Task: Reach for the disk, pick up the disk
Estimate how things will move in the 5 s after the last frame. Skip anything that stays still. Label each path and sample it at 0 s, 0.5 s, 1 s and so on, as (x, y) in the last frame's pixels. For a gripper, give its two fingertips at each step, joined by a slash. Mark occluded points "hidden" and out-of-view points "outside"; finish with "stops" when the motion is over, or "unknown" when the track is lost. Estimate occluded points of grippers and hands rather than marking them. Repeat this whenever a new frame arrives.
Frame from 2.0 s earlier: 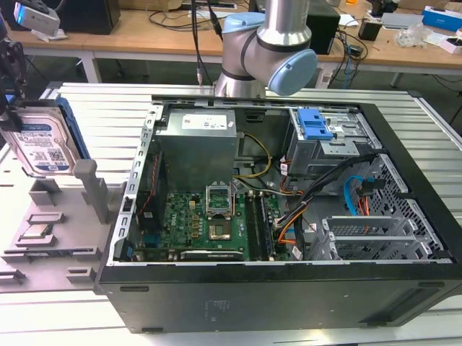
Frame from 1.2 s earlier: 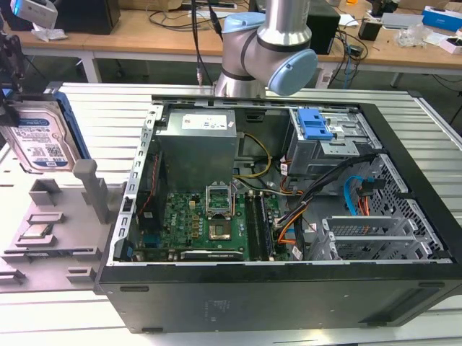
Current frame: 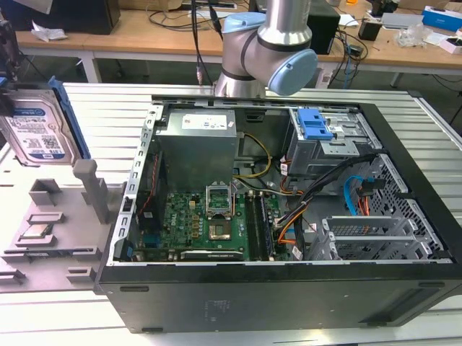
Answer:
hard disk in blue caddy: (39, 124) (37, 120) (36, 116) (34, 112) (33, 109) (32, 105) (30, 100) (29, 96) (23, 81) (18, 69) (15, 62)
black robot gripper: (4, 115)/(11, 106) (2, 110)/(9, 101) (1, 106)/(7, 97) (0, 102)/(5, 93) (0, 97)/(3, 89) outside outside outside outside outside outside

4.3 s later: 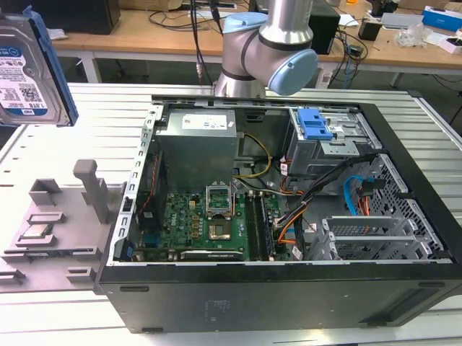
hard disk in blue caddy: (19, 71) (16, 64) (14, 58) (11, 51) (9, 44) (7, 39) (5, 36) (21, 36) (39, 37) (60, 37) (76, 37)
black robot gripper: outside outside outside outside outside outside outside outside outside (17, 14)/(25, 7) (37, 14)/(44, 7)

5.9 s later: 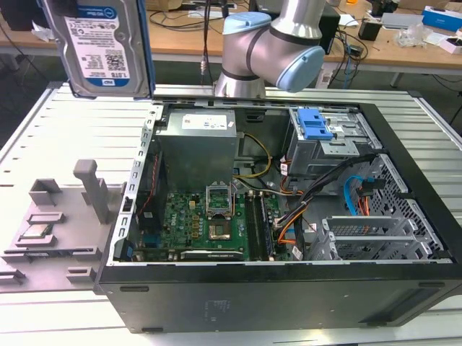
hard disk in blue caddy: (101, 38) (119, 39) (136, 39) (151, 40) (165, 40) (181, 41) (201, 41) (221, 42) (241, 43) (253, 44) (255, 44)
black robot gripper: (66, 15)/(72, 8) (86, 16)/(91, 9) (106, 16)/(109, 9) (123, 17)/(126, 10) (138, 17)/(141, 10) (156, 18)/(158, 11) (177, 18)/(179, 11) (199, 19)/(200, 12) (222, 20)/(221, 13) (234, 21)/(233, 14) (236, 21)/(235, 14)

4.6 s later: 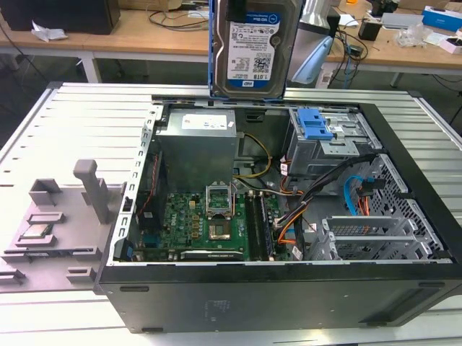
hard disk in blue caddy: (255, 44) (255, 44) (255, 46) (256, 50) (257, 52) (258, 55) (259, 58) (260, 61) (261, 64) (262, 67) (263, 70)
black robot gripper: (236, 21)/(235, 14) (236, 21)/(235, 14) (236, 23)/(236, 16) (237, 27)/(236, 19) (238, 29)/(237, 21) (238, 31)/(237, 22) (239, 34)/(238, 25) (240, 37)/(238, 28) (240, 40)/(239, 30) (240, 43)/(239, 33) (240, 45)/(239, 35)

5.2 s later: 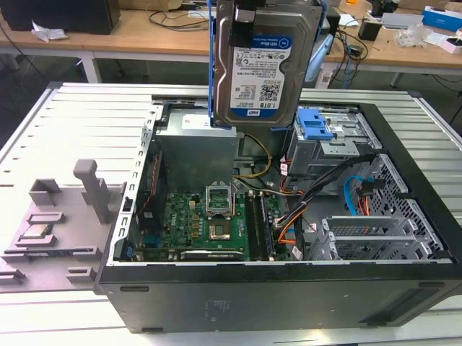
hard disk in blue caddy: (263, 71) (264, 74) (264, 76) (265, 79) (266, 82) (267, 86) (268, 92) (270, 97) (271, 103) (271, 108) (270, 114)
black robot gripper: (240, 46)/(239, 36) (241, 49)/(240, 39) (242, 52)/(241, 41) (243, 54)/(241, 43) (243, 57)/(242, 46) (244, 62)/(243, 51) (245, 67)/(243, 55) (245, 72)/(244, 60) (246, 78)/(245, 66) (246, 84)/(245, 71) (245, 91)/(244, 78)

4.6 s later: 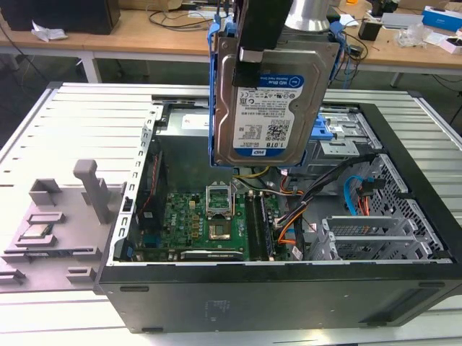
hard disk in blue caddy: (271, 109) (270, 116) (269, 123) (270, 131) (270, 140) (270, 148) (271, 157) (272, 166) (274, 175) (284, 175) (295, 175)
black robot gripper: (246, 85)/(245, 72) (245, 93)/(244, 79) (245, 101)/(243, 87) (245, 110)/(243, 96) (245, 120)/(243, 105) (245, 129)/(243, 114) (245, 139)/(244, 123) (246, 150)/(245, 133) (248, 160)/(246, 143) (260, 160)/(258, 143) (272, 160)/(269, 143)

